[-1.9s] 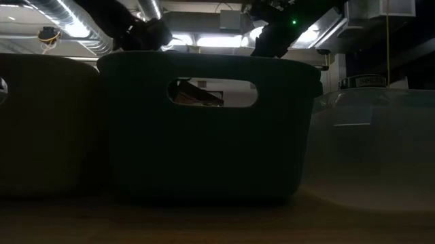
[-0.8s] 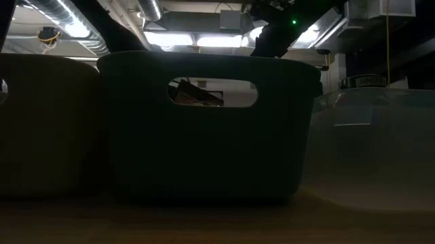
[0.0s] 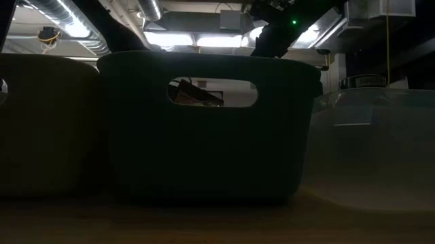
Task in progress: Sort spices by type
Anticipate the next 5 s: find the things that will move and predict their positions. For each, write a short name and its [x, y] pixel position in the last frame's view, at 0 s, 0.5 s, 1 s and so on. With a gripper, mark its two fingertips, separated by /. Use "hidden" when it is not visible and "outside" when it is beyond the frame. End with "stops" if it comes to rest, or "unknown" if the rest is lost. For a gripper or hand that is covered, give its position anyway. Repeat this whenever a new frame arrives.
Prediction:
green plastic basket: [208, 126] [208, 126] [208, 126] [208, 126] [208, 126] [208, 126] [208, 126] [212, 126] [215, 127] stops
left gripper: [150, 131]/[170, 127] [150, 132]/[169, 129] [151, 132]/[167, 129] [151, 131]/[167, 128] [147, 110]/[167, 107] [127, 79]/[154, 73] [103, 46]/[137, 37] [92, 77]/[125, 70] [81, 108]/[112, 104] [74, 128]/[104, 126] [90, 106]/[113, 104]
right gripper: [250, 71]/[264, 73] [245, 70]/[258, 73] [245, 70]/[258, 73] [249, 72]/[263, 74] [259, 77]/[273, 79] [268, 83]/[282, 84] [276, 88]/[290, 89] [277, 89]/[291, 91] [279, 91]/[292, 92] [280, 93]/[294, 95] [279, 103]/[297, 104]

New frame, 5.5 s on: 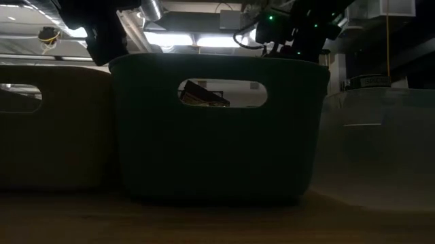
left gripper: [105, 85]/[122, 81] [105, 85]/[121, 82] [105, 85]/[122, 82] [109, 85]/[126, 81] [116, 84]/[133, 80] [123, 75]/[139, 71] [126, 45]/[136, 41] [124, 40]/[131, 37] [116, 62]/[125, 58] [106, 67]/[120, 60] [97, 58]/[115, 47]
right gripper: [277, 112]/[300, 114] [279, 114]/[303, 116] [274, 122]/[298, 124] [256, 120]/[279, 122] [232, 91]/[256, 92] [191, 55]/[216, 55] [144, 70]/[168, 73] [150, 97]/[174, 98] [169, 115]/[194, 115] [172, 109]/[194, 110] [170, 93]/[190, 94]

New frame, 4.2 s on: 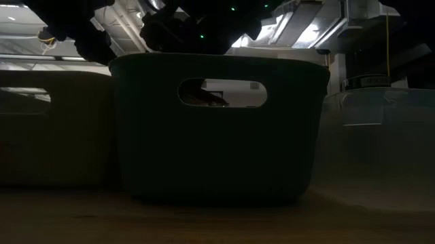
left gripper: [112, 72]/[122, 68] [102, 63]/[118, 55] [93, 55]/[113, 42] [83, 46]/[109, 28] [41, 38]/[57, 26] [0, 30]/[5, 24] [0, 44]/[6, 36] [0, 58]/[7, 47] [0, 57]/[5, 46] [0, 53]/[3, 42] [29, 30]/[47, 24]
right gripper: [173, 119]/[197, 119] [171, 103]/[193, 103] [169, 87]/[188, 88] [167, 71]/[184, 73] [193, 58]/[204, 60] [220, 45]/[224, 47] [231, 42]/[236, 43] [243, 39]/[247, 39] [243, 39]/[248, 39] [243, 39]/[248, 39] [247, 36]/[252, 36]

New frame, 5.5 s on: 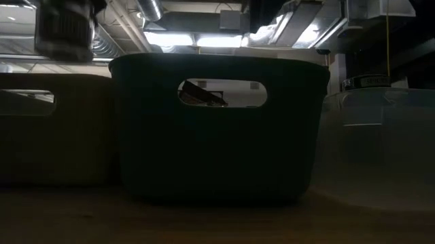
spice jar with dark label: [65, 28] [89, 63] hidden hidden hidden hidden hidden hidden hidden hidden hidden
left gripper: [58, 8]/[92, 5] [88, 41]/[110, 32] [100, 81]/[122, 66] [93, 106]/[116, 93] [86, 122]/[109, 113] [89, 124]/[113, 116] [95, 120]/[117, 113] [111, 91]/[127, 86] [126, 62]/[136, 58] [117, 69]/[125, 64] [117, 69]/[125, 64]
right gripper: [251, 33]/[256, 33] [250, 34]/[254, 34] [245, 48]/[249, 49] [244, 55]/[249, 55] [244, 58]/[250, 59] [245, 61]/[252, 62] [247, 70]/[255, 70] [246, 98]/[261, 100] [246, 127]/[266, 129] [241, 139]/[263, 140] [237, 155]/[258, 156]

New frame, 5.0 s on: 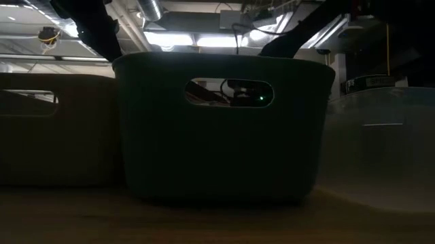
green plastic basket: [222, 126] [222, 126] [222, 126] [222, 126] [222, 126] [222, 123] [218, 117] [216, 118] [217, 122] [217, 125] [218, 126]
left gripper: [117, 69]/[125, 64] [117, 69]/[125, 64] [109, 43]/[115, 39] [101, 35]/[106, 31] [100, 34]/[105, 31] [99, 35]/[105, 31] [99, 35]/[105, 31] [99, 35]/[105, 31] [99, 35]/[105, 31] [93, 42]/[102, 39] [77, 60]/[94, 58]
right gripper: [237, 155]/[258, 156] [237, 157]/[254, 159] [214, 103]/[230, 103] [180, 84]/[197, 86] [164, 81]/[184, 83] [170, 100]/[189, 102] [175, 114]/[194, 115] [175, 114]/[194, 116] [174, 114]/[195, 115] [176, 106]/[198, 107] [187, 88]/[204, 90]

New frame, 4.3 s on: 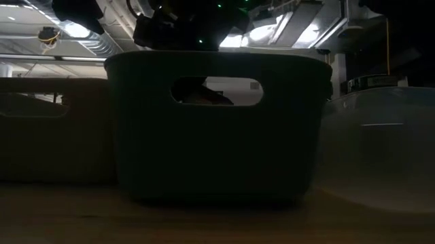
left gripper: [99, 35]/[105, 31] [83, 53]/[97, 50] [67, 71]/[89, 69] [65, 88]/[90, 87] [71, 132]/[102, 130] [69, 144]/[99, 141] [69, 118]/[97, 115] [52, 78]/[79, 75] [15, 100]/[25, 96] [0, 127]/[1, 123] [0, 133]/[2, 129]
right gripper: [171, 113]/[196, 114] [182, 95]/[202, 97] [193, 78]/[207, 79] [198, 56]/[206, 58] [215, 46]/[220, 47] [213, 47]/[218, 48] [216, 59]/[222, 61] [216, 82]/[221, 83] [213, 94]/[219, 95] [210, 98]/[217, 100] [209, 98]/[216, 100]

